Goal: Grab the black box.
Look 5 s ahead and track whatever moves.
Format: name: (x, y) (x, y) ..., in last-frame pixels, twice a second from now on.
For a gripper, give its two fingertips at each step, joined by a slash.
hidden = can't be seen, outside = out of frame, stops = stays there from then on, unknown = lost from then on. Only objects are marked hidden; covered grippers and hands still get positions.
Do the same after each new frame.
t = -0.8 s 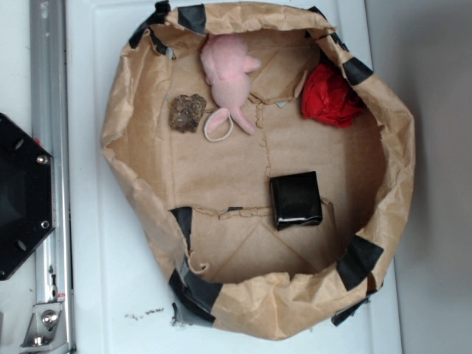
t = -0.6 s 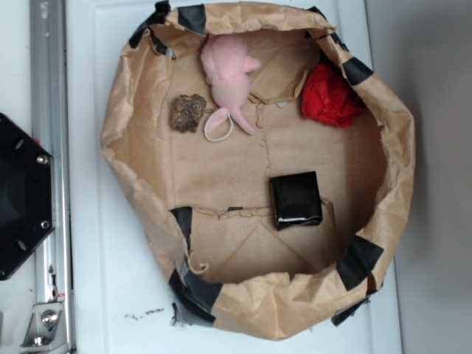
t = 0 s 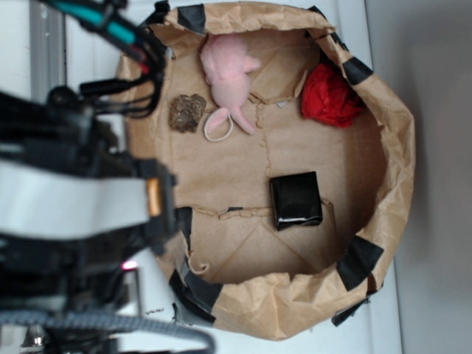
robot gripper: (133, 284)/(133, 111) (207, 269)/(219, 105) (248, 253)/(246, 94) (289, 236)/(273, 83) (302, 224)/(287, 88) (302, 221)/(293, 103) (291, 233)/(287, 119) (290, 238)/(286, 129) (285, 248)/(288, 146) (284, 240)/(291, 164) (287, 229)/(294, 176)

